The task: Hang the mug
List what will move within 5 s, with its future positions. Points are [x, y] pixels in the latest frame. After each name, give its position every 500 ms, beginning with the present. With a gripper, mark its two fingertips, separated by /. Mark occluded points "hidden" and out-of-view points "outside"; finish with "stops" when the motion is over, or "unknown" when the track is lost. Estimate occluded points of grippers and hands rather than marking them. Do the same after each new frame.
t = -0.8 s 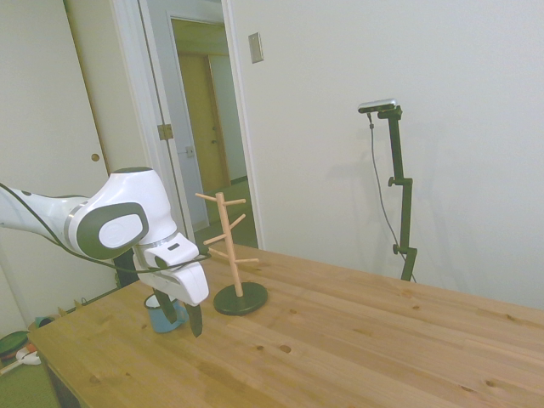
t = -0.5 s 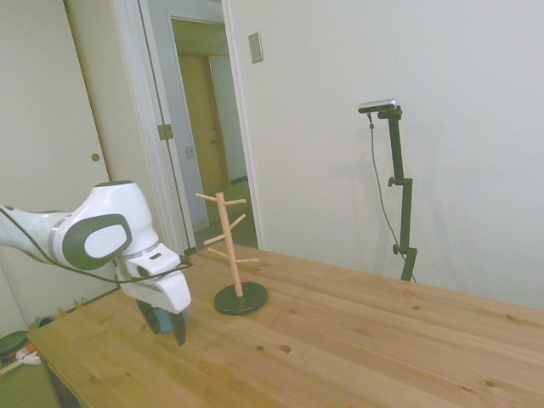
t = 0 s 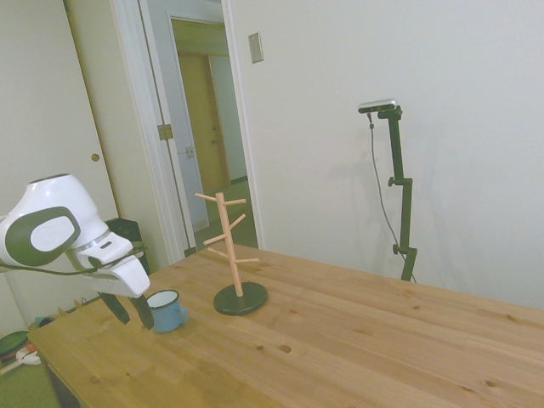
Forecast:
blue enamel mug: [166, 311] [166, 311] [166, 311] [166, 311] [166, 311] [166, 311] [165, 310] [163, 311] [163, 310] [163, 289] [165, 264]
gripper: [150, 325]/[129, 320] [142, 297]/[121, 296] [153, 290]/[133, 291] [157, 294]/[138, 295] [160, 298]/[141, 299] [160, 302]/[141, 302] [158, 304]/[143, 304] [153, 309]/[147, 309] [154, 308]/[154, 308] [155, 284]/[155, 284] [156, 263]/[156, 263]

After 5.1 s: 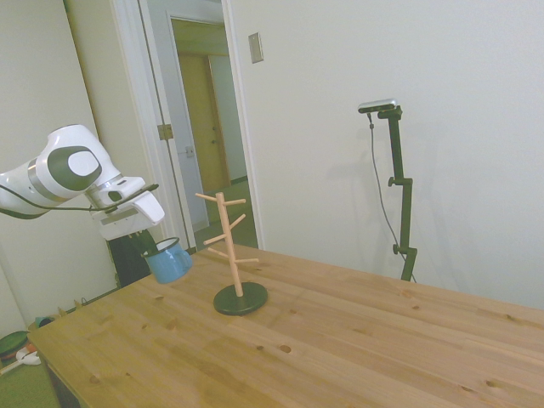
blue enamel mug: [167, 261] [178, 245] [184, 242] [188, 242] [191, 241] [195, 241] [199, 241] [204, 240] [208, 241] [212, 246] [221, 255]
gripper: [158, 260]/[158, 260] [166, 245]/[166, 245] [173, 242]/[173, 242] [177, 242]/[177, 242] [180, 241]/[180, 241] [182, 242]/[182, 242] [186, 241]/[186, 241] [192, 240]/[192, 240] [197, 239]/[197, 239] [198, 243]/[198, 243] [202, 240]/[192, 243]

